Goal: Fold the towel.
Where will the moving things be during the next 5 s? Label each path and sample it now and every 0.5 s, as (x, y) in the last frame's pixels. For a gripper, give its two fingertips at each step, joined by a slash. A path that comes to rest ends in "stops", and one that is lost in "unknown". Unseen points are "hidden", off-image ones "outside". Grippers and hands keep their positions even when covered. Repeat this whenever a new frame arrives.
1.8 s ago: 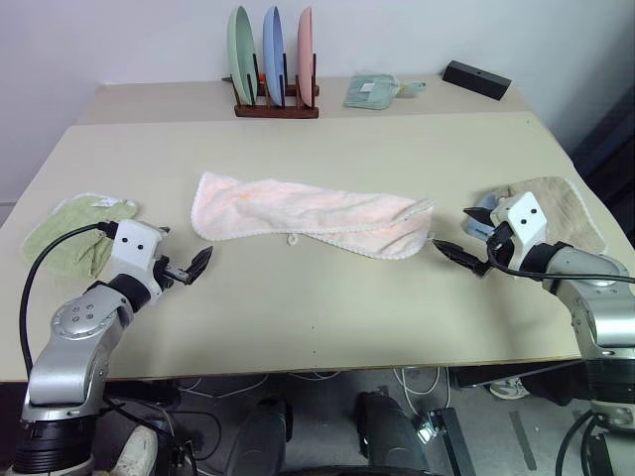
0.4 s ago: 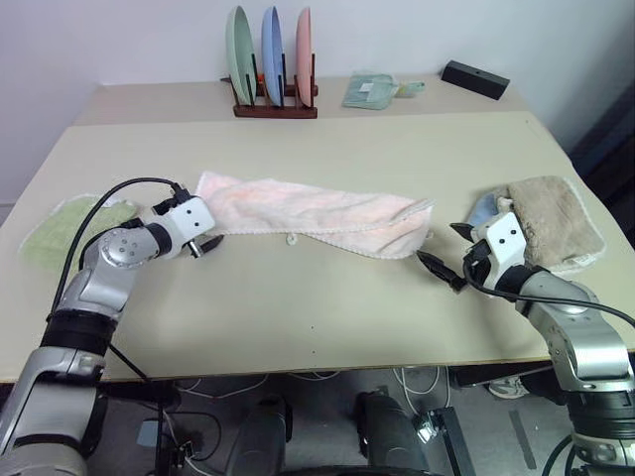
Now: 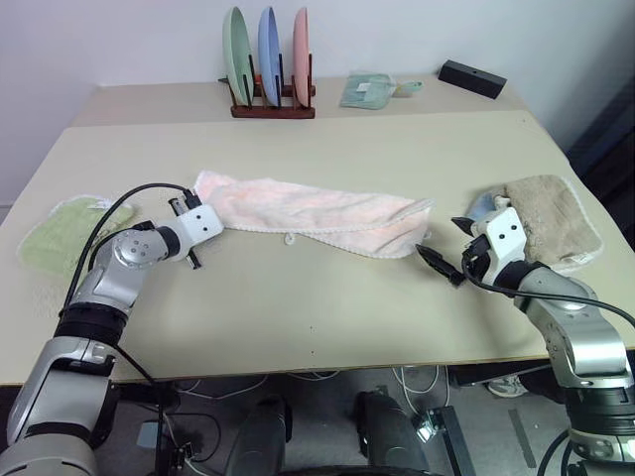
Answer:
pink towel: (312, 214) (309, 216) (308, 217) (301, 151) (294, 86) (310, 170) (323, 244) (321, 240) stops
left gripper: (210, 220)/(218, 228) (207, 231)/(212, 237) (206, 235)/(210, 239) (176, 148)/(179, 152) (145, 60)/(148, 64) (169, 176)/(171, 180) (192, 246)/(193, 250) (210, 233)/(212, 236) (197, 223)/(211, 240) (245, 224)/(261, 250) (292, 224)/(310, 259)
right gripper: (415, 244)/(450, 218) (423, 235)/(445, 196) (409, 222)/(413, 186) (436, 138)/(438, 116) (463, 54)/(464, 46) (463, 173)/(464, 169) (464, 238)/(466, 234) (435, 214)/(438, 209) (431, 210)/(438, 192) (426, 231)/(429, 218) (421, 252)/(421, 243)

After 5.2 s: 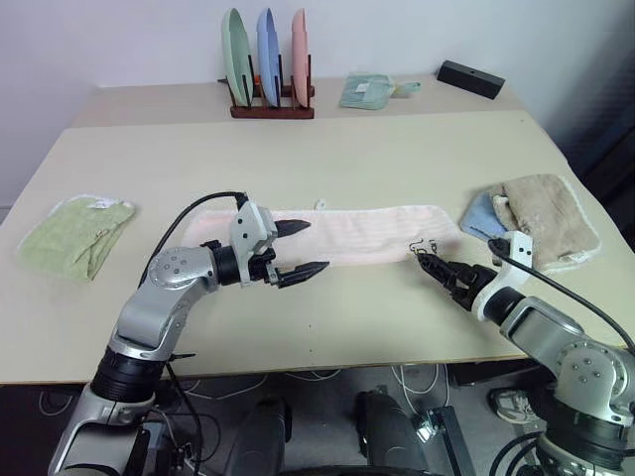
pink towel: (320, 237) (319, 237) (317, 237) (316, 238) (313, 239) (313, 240) (313, 241) (313, 241) (313, 241) (306, 231) (296, 225)
left gripper: (311, 224)/(329, 263) (310, 234)/(328, 272) (306, 237)/(325, 275) (301, 238)/(320, 275) (295, 240)/(316, 275) (291, 235)/(315, 267) (277, 239)/(302, 268) (210, 258)/(239, 246) (224, 234)/(229, 225) (214, 218)/(217, 213) (261, 199)/(264, 199)
right gripper: (419, 260)/(418, 253) (404, 250)/(403, 244) (381, 246)/(382, 241) (354, 251)/(357, 247) (328, 254)/(344, 235) (347, 242)/(353, 232) (356, 235)/(358, 231) (339, 226)/(362, 185) (325, 240)/(347, 197) (325, 247)/(348, 204) (327, 254)/(349, 211)

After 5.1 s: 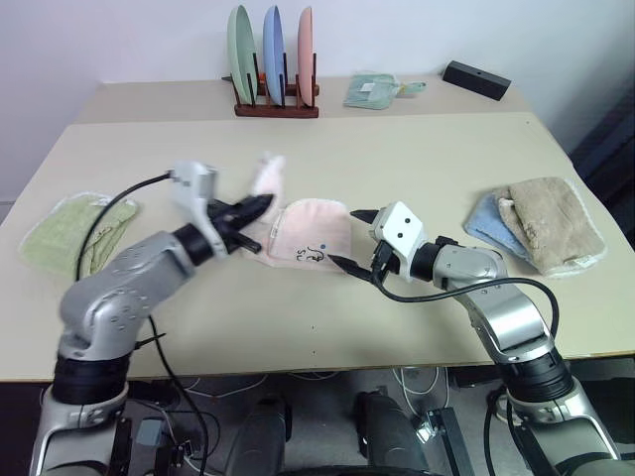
pink towel: (294, 224) (301, 232) (302, 235) (302, 235) (302, 235) (303, 235) (308, 229) (264, 203) (71, 202) (76, 207) (79, 211)
left gripper: (270, 195)/(274, 196) (319, 226)/(329, 233) (305, 211)/(330, 230) (291, 204)/(294, 207) (269, 220)/(283, 221) (242, 211)/(267, 209) (289, 232)/(293, 227) (246, 209)/(249, 205) (61, 209)/(65, 205) (99, 192)/(129, 193) (129, 178)/(181, 183)
right gripper: (327, 255)/(349, 212) (338, 257)/(359, 219) (348, 251)/(369, 217) (327, 200)/(329, 196) (324, 233)/(339, 215) (325, 237)/(356, 200) (320, 269)/(342, 226) (324, 271)/(346, 227) (323, 270)/(346, 226) (352, 257)/(377, 218) (374, 247)/(401, 211)

